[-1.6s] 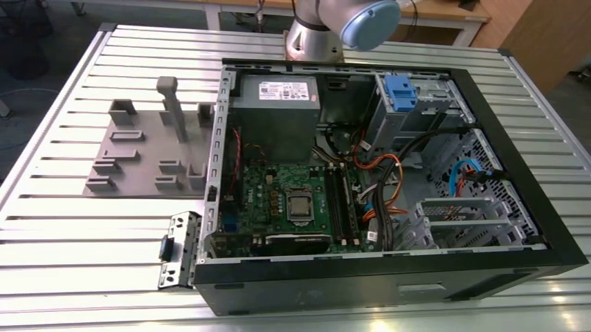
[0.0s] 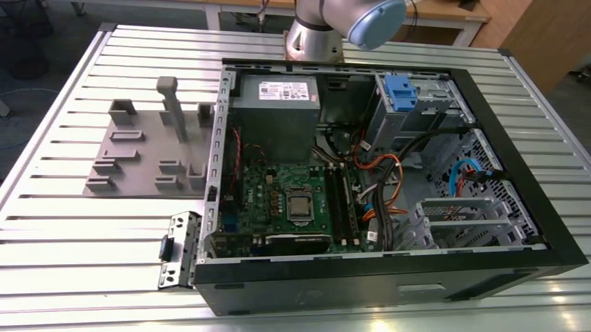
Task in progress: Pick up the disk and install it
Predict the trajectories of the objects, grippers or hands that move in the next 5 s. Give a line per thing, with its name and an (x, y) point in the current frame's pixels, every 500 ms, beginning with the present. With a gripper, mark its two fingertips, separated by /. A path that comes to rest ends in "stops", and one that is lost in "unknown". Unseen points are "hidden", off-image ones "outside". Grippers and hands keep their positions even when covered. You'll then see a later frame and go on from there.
hard disk in blue caddy: hidden hidden (196, 0) (201, 0) (212, 0) (223, 1) (234, 1) (245, 2) (256, 2) (267, 2) (277, 3)

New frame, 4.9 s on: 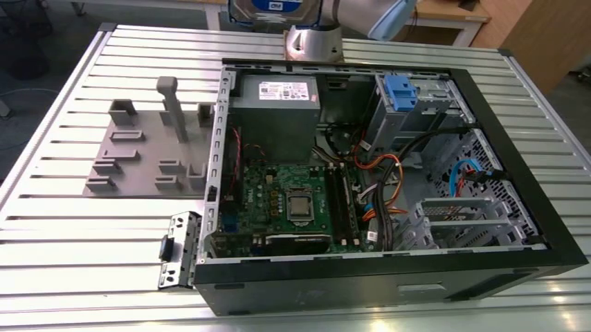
hard disk in blue caddy: (275, 3) (284, 3) (294, 4) (302, 5) (312, 6) (324, 8) (334, 9) (345, 10) (351, 12) (357, 13) (362, 14)

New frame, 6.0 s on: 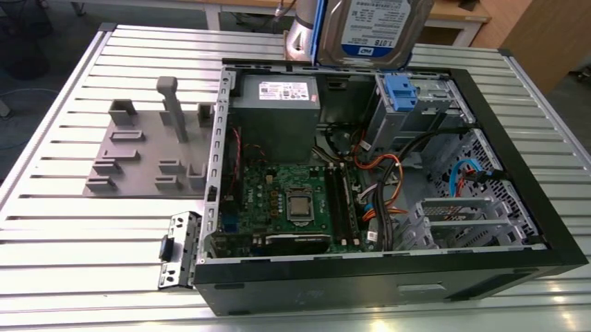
hard disk in blue caddy: (372, 17) (377, 19) (381, 21) (386, 23) (391, 26) (398, 31) (405, 38) (411, 44) (414, 49) (417, 56) (421, 66)
gripper: outside outside outside outside outside outside outside/(403, 1) outside/(410, 13) (406, 9)/(415, 28) (406, 10)/(414, 31) (407, 27)/(416, 50)

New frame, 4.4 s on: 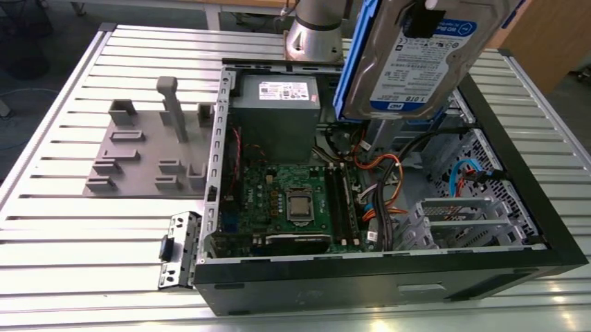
hard disk in blue caddy: (416, 53) (420, 64) (423, 74) (427, 85) (433, 89) (443, 91) (457, 94) (473, 96) (484, 99) (490, 101) (496, 103)
gripper: (406, 10)/(415, 31) (407, 23)/(416, 45) (409, 41)/(417, 65) (412, 50)/(421, 74) (418, 54)/(427, 78) (426, 57)/(436, 81) (441, 60)/(451, 84) (462, 63)/(474, 86) (479, 65)/(491, 89) (489, 68)/(502, 91) (495, 71)/(508, 94)

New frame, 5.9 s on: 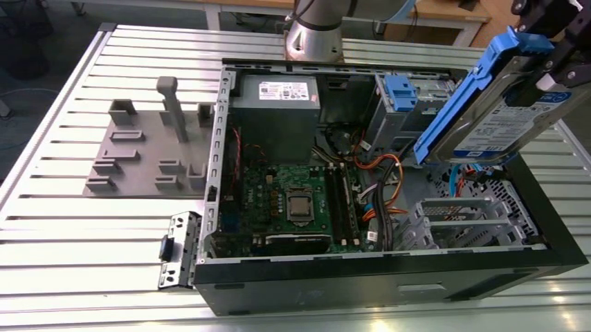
hard disk in blue caddy: (507, 107) (512, 110) (518, 113) (524, 120) (528, 136) (529, 148) (528, 158) (525, 166) (523, 171) stops
gripper: (503, 76)/(516, 99) (509, 79)/(522, 102) (516, 82)/(529, 105) (523, 89)/(536, 112) (530, 105)/(544, 129) (532, 118)/(546, 143) (531, 130)/(545, 155) (529, 142)/(543, 167) (526, 146)/(538, 172) stops

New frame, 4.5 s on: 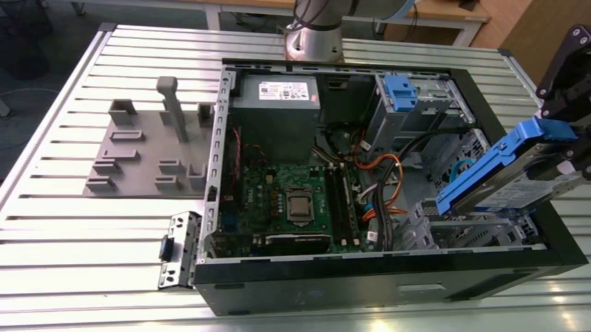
hard disk in blue caddy: (522, 172) (522, 172) (522, 173) (521, 173) (519, 174) (517, 175) (514, 177) (511, 178) (507, 179) (503, 180) (501, 182)
gripper: (526, 147)/(538, 172) (526, 147)/(538, 172) (526, 147)/(538, 172) (525, 147)/(538, 172) (523, 148)/(538, 173) (521, 149)/(536, 174) (518, 152)/(530, 177) (514, 152)/(526, 176) (509, 153)/(521, 177) (504, 157)/(516, 181) (499, 161)/(510, 185)

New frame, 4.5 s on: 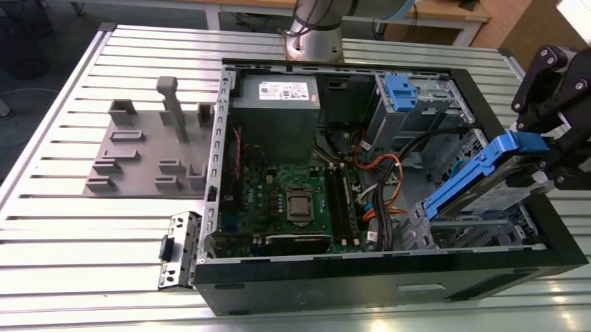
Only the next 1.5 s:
gripper: (504, 157)/(516, 181) (499, 161)/(510, 185) (496, 165)/(507, 188) (494, 166)/(505, 189)

